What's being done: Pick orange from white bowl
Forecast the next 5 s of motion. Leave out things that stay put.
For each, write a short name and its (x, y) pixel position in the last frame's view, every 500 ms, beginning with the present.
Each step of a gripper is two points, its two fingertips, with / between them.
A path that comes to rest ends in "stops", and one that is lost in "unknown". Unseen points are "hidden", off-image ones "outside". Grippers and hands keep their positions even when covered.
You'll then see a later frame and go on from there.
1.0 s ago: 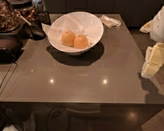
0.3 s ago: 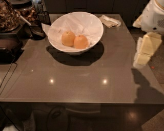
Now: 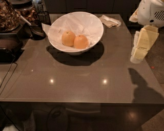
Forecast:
robot gripper with yellow fingers: (135, 62)/(130, 20) (127, 58)/(125, 18) (111, 51)/(112, 18) (104, 47)/(106, 16) (93, 38)/(96, 14) (91, 37)/(95, 14) (89, 37)/(93, 16) (87, 37)/(90, 17) (86, 39)/(88, 20) (84, 42)/(86, 23) (82, 44)/(85, 26)

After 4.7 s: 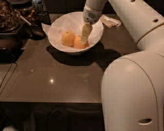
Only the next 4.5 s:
orange: (81, 42) (81, 42) (81, 42) (81, 42) (81, 42) (81, 42) (81, 41) (82, 37) (82, 34) (82, 33)
robot gripper with yellow fingers: (83, 43)/(86, 24) (82, 45)/(85, 27) (80, 48)/(84, 30) (79, 49)/(83, 31) (79, 49)/(82, 34) (79, 49)/(82, 36) (79, 47)/(82, 35) (80, 45)/(83, 31) (80, 44)/(83, 28) (80, 44)/(83, 26)

